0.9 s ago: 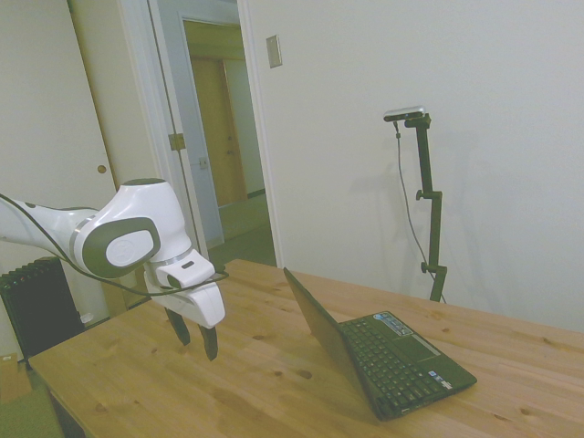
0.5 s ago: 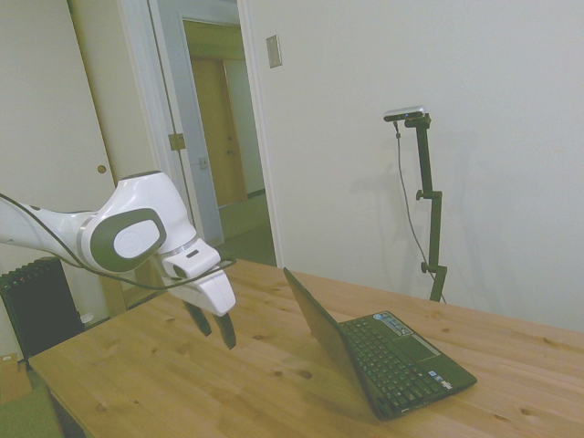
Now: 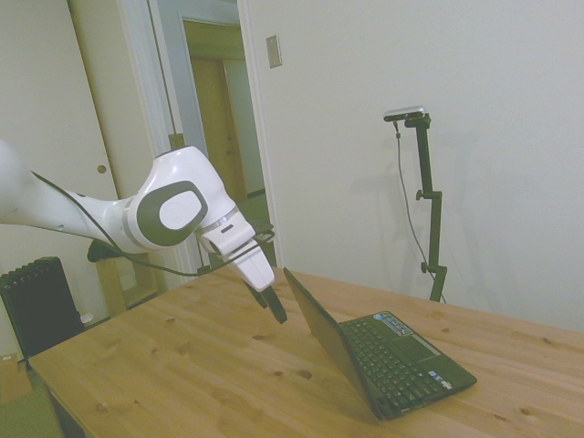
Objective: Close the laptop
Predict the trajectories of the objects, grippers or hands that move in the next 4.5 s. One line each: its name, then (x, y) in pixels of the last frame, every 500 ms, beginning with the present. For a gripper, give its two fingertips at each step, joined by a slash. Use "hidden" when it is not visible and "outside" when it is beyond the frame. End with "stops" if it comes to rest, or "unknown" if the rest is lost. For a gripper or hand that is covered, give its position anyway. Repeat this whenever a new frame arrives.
black laptop: (381, 352) (381, 352) (381, 352) (383, 352) (391, 350) (398, 349) (400, 353) stops
gripper: (281, 315)/(266, 302) (292, 320)/(279, 303) (294, 318)/(285, 307) (298, 314)/(294, 308) (326, 312)/(326, 312) (389, 318)/(389, 318) (435, 370)/(435, 370) (440, 373)/(440, 373) (407, 336)/(407, 336) (427, 338)/(427, 338)

